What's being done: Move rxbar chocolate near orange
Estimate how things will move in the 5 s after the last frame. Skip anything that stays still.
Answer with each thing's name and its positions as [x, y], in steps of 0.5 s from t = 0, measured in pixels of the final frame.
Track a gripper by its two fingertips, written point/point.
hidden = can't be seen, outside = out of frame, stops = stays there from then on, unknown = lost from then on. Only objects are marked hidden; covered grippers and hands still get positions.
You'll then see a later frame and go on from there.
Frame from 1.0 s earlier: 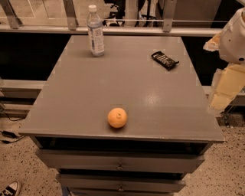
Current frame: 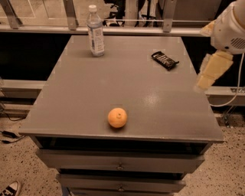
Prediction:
black chocolate rxbar: [165, 60] [165, 60] [165, 60] [165, 60] [165, 60] [165, 60] [166, 59] [166, 57] [161, 55] [159, 61] [157, 77]
robot gripper with yellow fingers: [198, 90]/[201, 33] [185, 76]/[193, 27] [175, 68]/[191, 28] [171, 65]/[188, 35] [168, 68]/[185, 40] [167, 69]/[181, 45] [167, 65]/[176, 49] [168, 61]/[170, 54] [165, 56]/[166, 54] [164, 61]/[165, 58] [165, 75]/[165, 71]

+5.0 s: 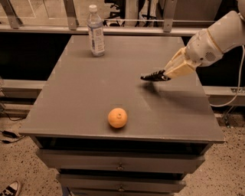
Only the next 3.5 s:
black chocolate rxbar: [157, 77] [152, 91] [144, 106] [139, 111] [138, 114] [139, 117] [140, 117] [141, 118]
robot gripper with yellow fingers: [165, 75]/[165, 71] [162, 90]/[162, 86] [154, 106]/[153, 102] [149, 115]/[149, 110] [148, 119]/[147, 114] [153, 123]/[147, 110] [168, 126]/[149, 88] [178, 127]/[150, 73]

